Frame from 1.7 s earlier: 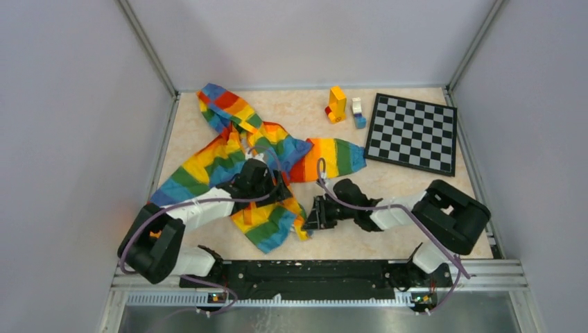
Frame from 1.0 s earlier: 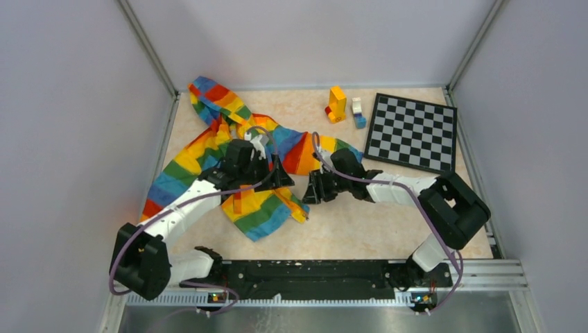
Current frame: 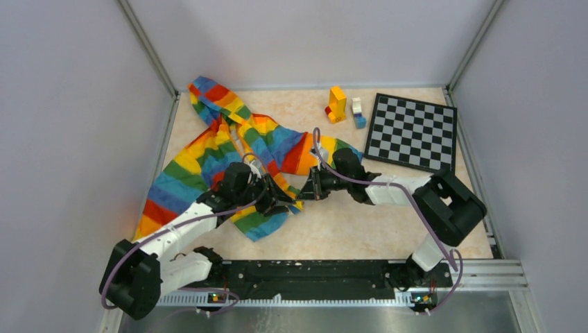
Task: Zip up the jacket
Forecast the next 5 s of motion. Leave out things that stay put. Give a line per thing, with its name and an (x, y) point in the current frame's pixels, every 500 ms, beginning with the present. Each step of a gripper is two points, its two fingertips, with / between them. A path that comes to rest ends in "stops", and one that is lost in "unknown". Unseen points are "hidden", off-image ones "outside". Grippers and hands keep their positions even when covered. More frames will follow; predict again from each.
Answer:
robot's left gripper: (289, 207)/(295, 201) (290, 197)/(295, 187) (287, 180)/(294, 170) (290, 189)/(295, 181) (291, 192)/(295, 185) (292, 189)/(296, 184) (305, 174)/(305, 174) (309, 161)/(309, 161) (307, 161)/(307, 161) (307, 162)/(307, 162) (306, 167)/(306, 167)
robot's right gripper: (296, 198)/(296, 198) (296, 196)/(296, 196) (297, 196)/(297, 196) (297, 196)/(297, 196) (296, 196)/(296, 196) (295, 196)/(295, 196) (311, 186)/(316, 185) (319, 187)/(321, 192) (312, 183)/(311, 187) (308, 178)/(308, 178) (306, 181)/(306, 180)

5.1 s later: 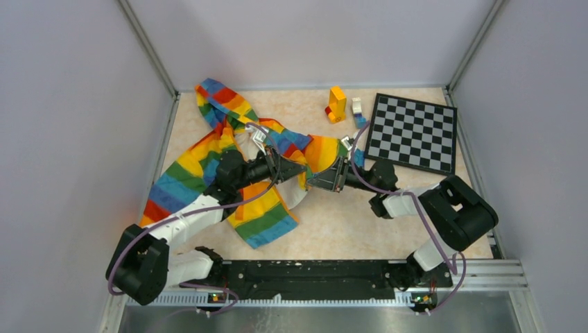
robot's left gripper: (306, 167)/(306, 167) (306, 168)/(306, 168) (292, 182)/(301, 178) (283, 227)/(295, 219) (283, 225)/(291, 221) (284, 225)/(295, 218) (288, 221)/(288, 221) (284, 219)/(299, 210) (287, 213)/(288, 212) (293, 206)/(293, 206) (287, 203)/(287, 203)
robot's right gripper: (306, 181)/(306, 181) (304, 182)/(304, 182) (304, 179)/(304, 179) (308, 180)/(308, 180) (316, 180)/(316, 180) (317, 179)/(317, 179) (318, 178)/(318, 178) (318, 177)/(318, 177) (318, 178)/(318, 178) (306, 186)/(306, 186) (301, 200)/(301, 200)

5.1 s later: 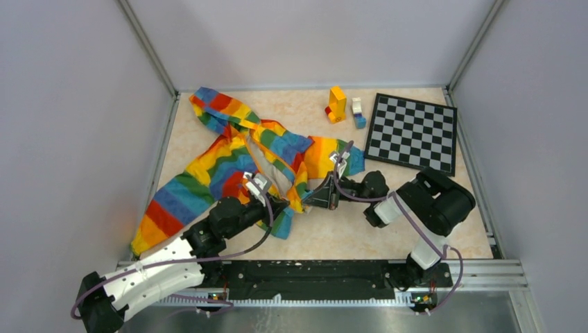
robot's left gripper: (289, 201)/(289, 201) (292, 201)/(292, 201) (288, 200)/(288, 200) (286, 199)/(286, 199) (286, 200)/(286, 200) (284, 199)/(284, 199) (284, 199)/(284, 199) (284, 199)/(284, 199) (284, 199)/(284, 199) (283, 194)/(283, 194) (291, 213)/(301, 219)

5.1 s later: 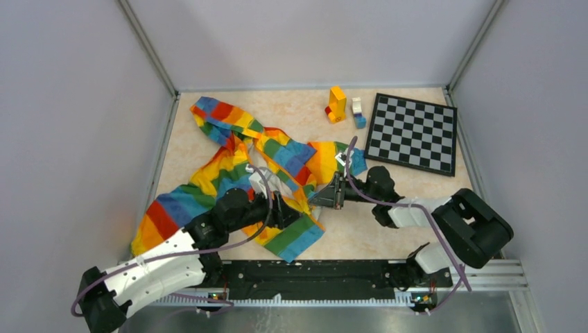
rainbow striped jacket: (249, 181) (249, 181) (249, 181) (249, 181) (249, 181) (249, 181) (249, 176) (248, 162) stops
robot's left gripper: (290, 209)/(302, 213) (297, 197)/(302, 192) (306, 195)/(309, 192) (303, 196)/(303, 196) (303, 194)/(303, 194) (304, 194)/(305, 194) (287, 211)/(290, 209) (260, 190)/(262, 189) (253, 195)/(267, 192) (279, 221)/(286, 215) (282, 217)/(290, 209)
robot's right gripper: (308, 200)/(308, 200) (309, 201)/(309, 201) (308, 202)/(308, 202) (315, 211)/(322, 206) (303, 208)/(308, 201) (302, 203)/(302, 203) (308, 196)/(308, 196) stops

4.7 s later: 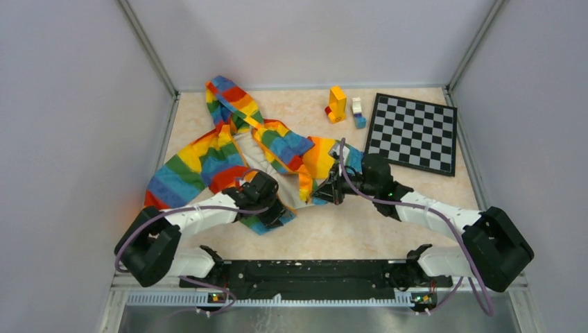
robot's left gripper: (283, 222)/(290, 216) (282, 214)/(290, 206) (283, 213)/(291, 205) (281, 213)/(291, 203) (284, 211)/(296, 200) (284, 209)/(292, 201) (285, 206)/(285, 206) (277, 199)/(277, 199) (274, 207)/(274, 207) stops
robot's right gripper: (310, 194)/(310, 194) (310, 195)/(310, 195) (310, 195)/(310, 195) (310, 195)/(310, 195) (310, 196)/(310, 196) (310, 195)/(310, 195) (308, 198)/(308, 198) (298, 210)/(298, 210) (291, 210)/(291, 210) (287, 210)/(287, 210) (285, 211)/(285, 211)

